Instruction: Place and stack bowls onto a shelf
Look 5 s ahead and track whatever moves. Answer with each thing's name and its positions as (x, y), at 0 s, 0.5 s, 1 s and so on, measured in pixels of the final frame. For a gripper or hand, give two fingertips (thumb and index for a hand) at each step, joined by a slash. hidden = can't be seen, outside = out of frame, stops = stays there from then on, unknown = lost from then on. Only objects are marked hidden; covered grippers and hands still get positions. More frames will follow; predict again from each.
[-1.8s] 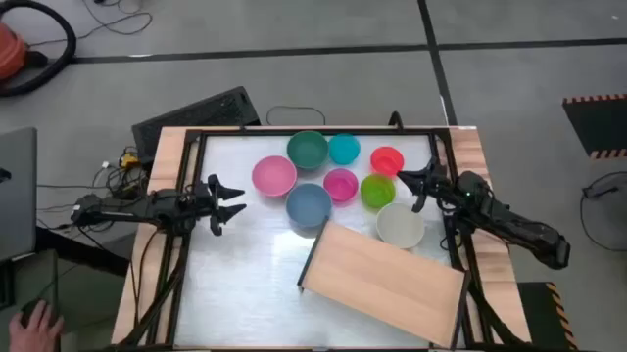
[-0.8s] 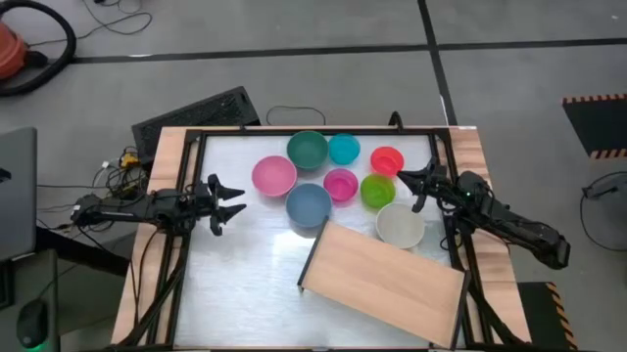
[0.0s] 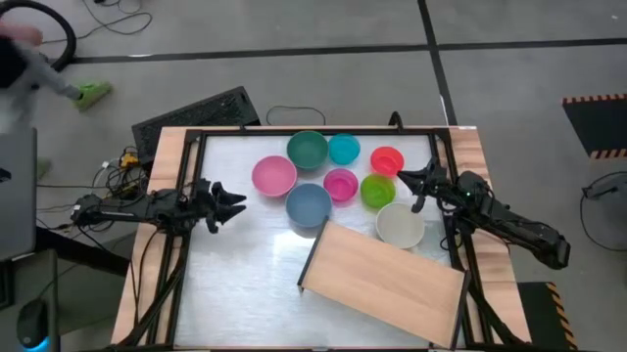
white bowl: (400, 226) (400, 226) (400, 226) (400, 226) (400, 226) (400, 226) (400, 226) (400, 226) (400, 225) (404, 215) (414, 225)
human hand: (37, 32)/(41, 40) outside outside (307, 20)/(299, 22) (422, 55)/(426, 58) (547, 140)/(556, 145) outside outside outside outside outside
robot's left gripper: (247, 199)/(246, 207) (245, 193)/(245, 196) (235, 173)/(234, 173) (222, 159)/(219, 158) (190, 130)/(188, 130) (219, 123)/(227, 128) (258, 127)/(265, 133) (270, 131)/(277, 137) stops
robot's right gripper: (396, 173)/(397, 171) (396, 173)/(396, 172) (396, 174)/(395, 174) (404, 162)/(403, 162) (425, 141)/(426, 138) (415, 172)/(425, 164) (413, 207)/(422, 197) (409, 212)/(418, 202) (410, 213)/(417, 206) (423, 206)/(424, 205) (422, 194)/(422, 194)

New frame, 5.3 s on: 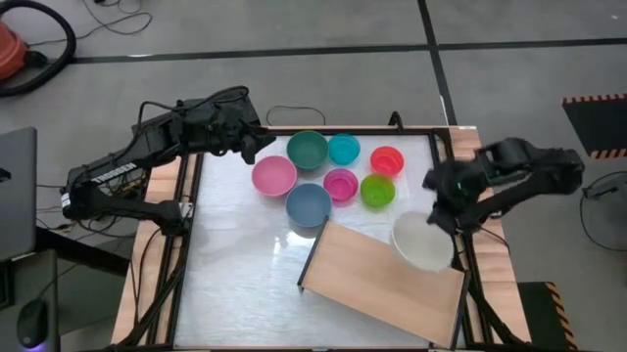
white bowl: (422, 242) (432, 284) (435, 296) stops
robot's left gripper: (269, 128)/(276, 136) (264, 108)/(271, 114) (261, 103)/(269, 109) (261, 103)/(269, 109) (262, 106)/(269, 113) (262, 113)/(269, 120) (260, 121)/(267, 128) stops
robot's right gripper: (429, 225)/(429, 225) (444, 263)/(444, 263) (451, 271)/(451, 270) (451, 273)/(454, 270) (445, 267)/(455, 258) (404, 178)/(416, 173) (357, 166)/(367, 158) (347, 174)/(356, 166) (347, 174)/(354, 169) (352, 179)/(357, 175) (354, 174)/(354, 174)

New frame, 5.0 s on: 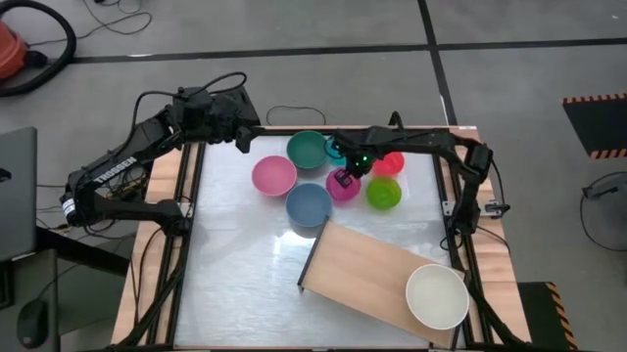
small magenta bowl: (343, 185) (351, 170) (366, 216) (360, 244) (354, 257) (353, 262) stops
robot's right gripper: (354, 174)/(354, 174) (360, 160)/(361, 159) (370, 203)/(370, 203) (356, 226)/(356, 225) (354, 237)/(355, 236) (353, 239)/(353, 238) (352, 241)/(352, 240) (349, 244)/(350, 238) (351, 205)/(356, 192) (396, 178)/(408, 173) (396, 186)/(407, 184)

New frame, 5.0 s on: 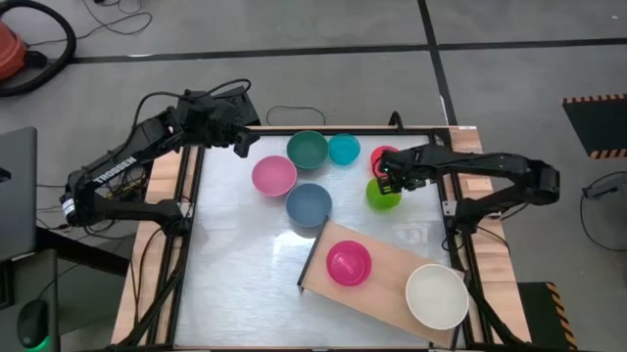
small lime green bowl: (384, 194) (384, 193) (377, 192) (369, 203) (361, 225) (357, 241) (358, 246) (358, 251) (358, 255) (354, 259) (354, 260)
robot's right gripper: (396, 186)/(407, 184) (393, 192)/(401, 190) (392, 188)/(393, 188) (377, 162)/(377, 162) (364, 203)/(364, 202) (367, 234)/(367, 233) (371, 229)/(371, 228) (366, 234)/(366, 234) (366, 239)/(366, 239) stops

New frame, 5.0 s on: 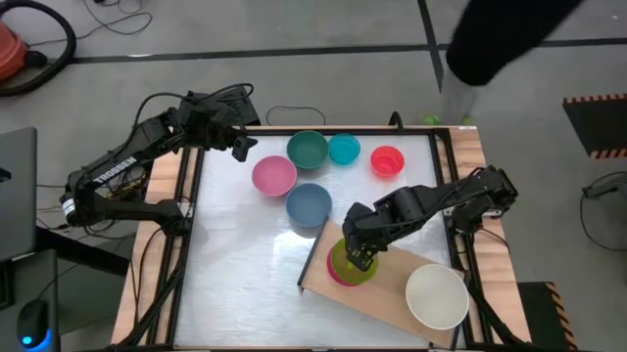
robot's right gripper: (364, 243)/(365, 243) (362, 245)/(362, 244) (361, 246)/(362, 243) (358, 248)/(361, 242) (350, 239)/(356, 229) (356, 220)/(357, 219) (354, 165)/(360, 158) (342, 145)/(349, 139) (341, 153)/(347, 146) (338, 160)/(343, 153) (341, 164)/(345, 157)

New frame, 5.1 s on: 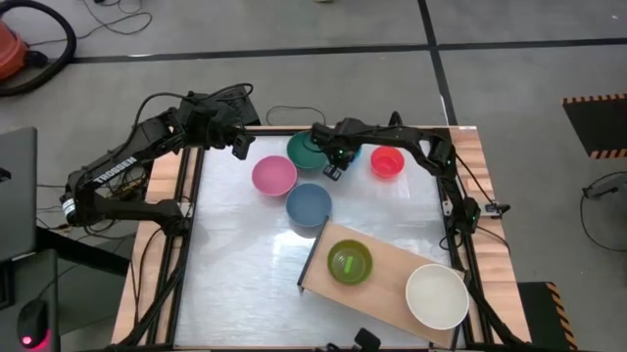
small turquoise bowl: (346, 150) (355, 147) (354, 151) (361, 205) (358, 243) (358, 254) (356, 255) (354, 256) (353, 256) (351, 260) (350, 262)
robot's right gripper: (343, 164)/(346, 160) (345, 159)/(346, 159) (343, 155)/(343, 155) (371, 232)/(371, 231) (370, 270)/(369, 269) (369, 275)/(369, 274) (368, 273)/(368, 272) (369, 273)/(368, 272) (367, 276)/(365, 273) (367, 275)/(363, 268) (361, 284)/(357, 275)

